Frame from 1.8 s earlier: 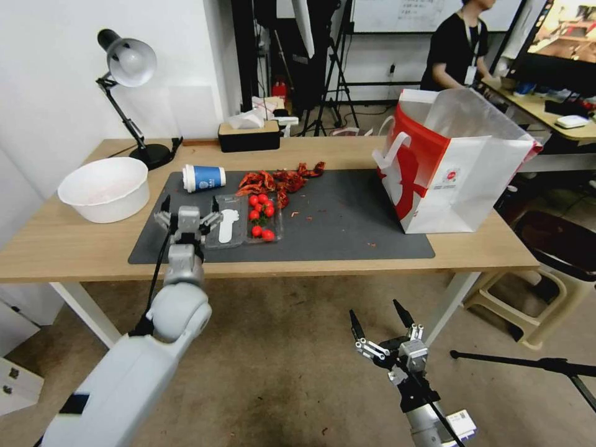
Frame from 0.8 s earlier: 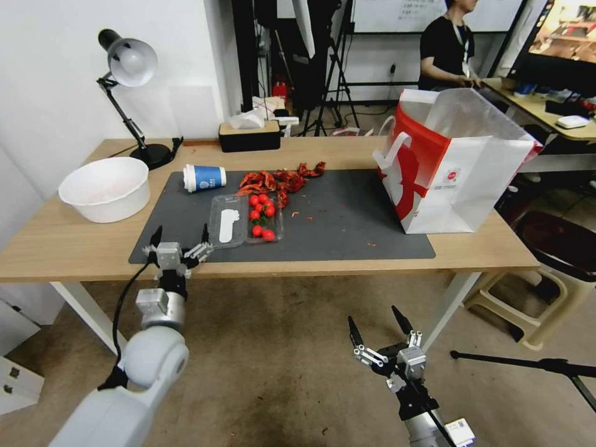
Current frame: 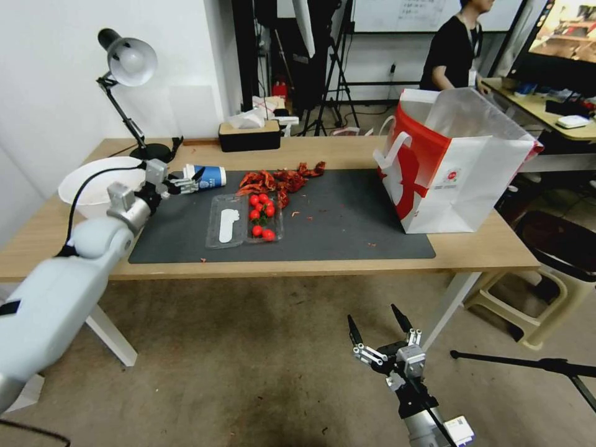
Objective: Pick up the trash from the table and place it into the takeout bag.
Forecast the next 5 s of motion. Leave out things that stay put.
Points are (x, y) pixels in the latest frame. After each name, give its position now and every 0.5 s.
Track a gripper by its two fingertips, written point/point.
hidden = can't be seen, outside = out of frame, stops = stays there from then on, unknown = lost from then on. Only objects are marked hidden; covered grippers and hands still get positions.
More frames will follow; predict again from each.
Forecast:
blue paper cup with white lid: (204, 178) (204, 178) (204, 178) (204, 178) (204, 178) (206, 179) (207, 180) (219, 173) (271, 136) (323, 99) (373, 70)
robot's left gripper: (169, 154)/(203, 169) (188, 132)/(209, 155) (189, 144)/(206, 167) (184, 157)/(200, 179) (188, 162)/(204, 183) (188, 163)/(205, 184) (191, 170)/(207, 192) (197, 175)/(209, 189) (214, 151)/(224, 166) (275, 105)/(284, 124) (369, 57)/(380, 79)

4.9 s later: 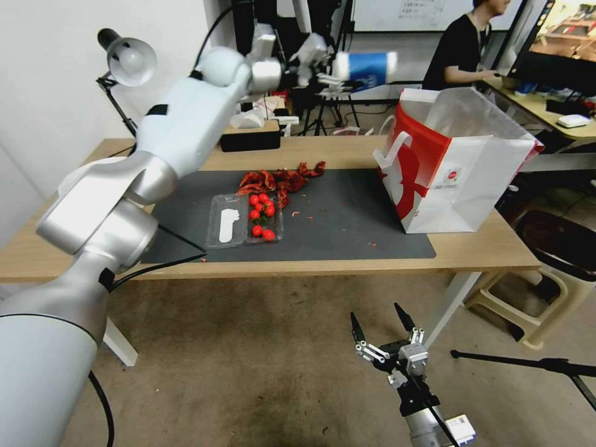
blue paper cup with white lid: (364, 69) (411, 73) (435, 80) (432, 91) (435, 96) hidden hidden hidden hidden hidden hidden
robot's left gripper: (349, 62)/(360, 83) (451, 52)/(463, 77) (417, 72)/(428, 97) (414, 78)/(422, 104) (420, 83)/(425, 111) (419, 71)/(425, 114) (418, 59)/(429, 102) (393, 40)/(423, 75) (297, 87)/(335, 106) (225, 141)/(264, 153) (173, 183)/(217, 189)

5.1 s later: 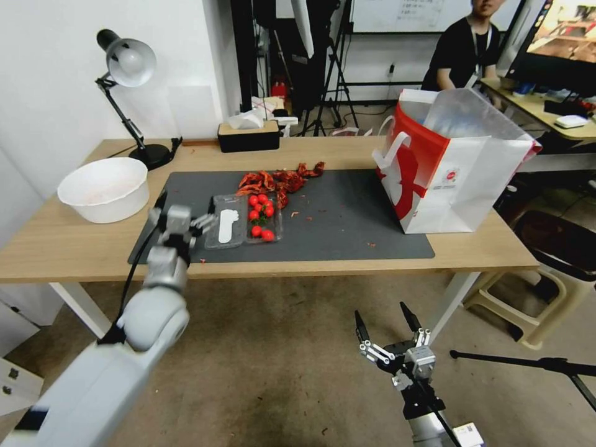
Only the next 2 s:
robot's left gripper: (167, 195)/(212, 200) (152, 243)/(198, 244) (144, 283)/(190, 280) stops
robot's right gripper: (400, 304)/(356, 313) (409, 298)/(365, 304) (412, 290)/(367, 296) (420, 281)/(376, 286) (420, 280)/(376, 286)

